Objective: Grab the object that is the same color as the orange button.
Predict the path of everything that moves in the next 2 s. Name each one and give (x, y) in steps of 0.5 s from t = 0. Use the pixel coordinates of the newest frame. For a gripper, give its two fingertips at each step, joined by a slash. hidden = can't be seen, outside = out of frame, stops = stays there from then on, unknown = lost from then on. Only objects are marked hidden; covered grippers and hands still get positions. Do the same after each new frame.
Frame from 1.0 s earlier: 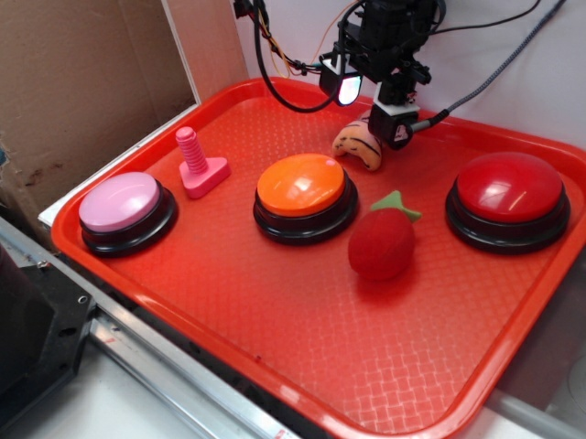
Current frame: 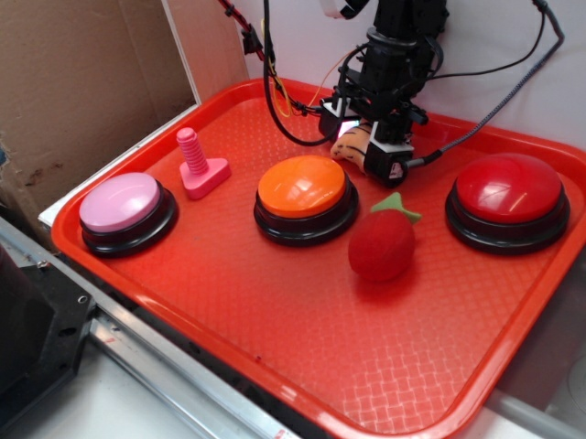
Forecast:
orange striped plush toy: (360, 142) (351, 138) (343, 32) hidden hidden
robot's right gripper: (345, 150)/(381, 180) (338, 151)/(367, 174) (327, 36)/(361, 55) outside outside

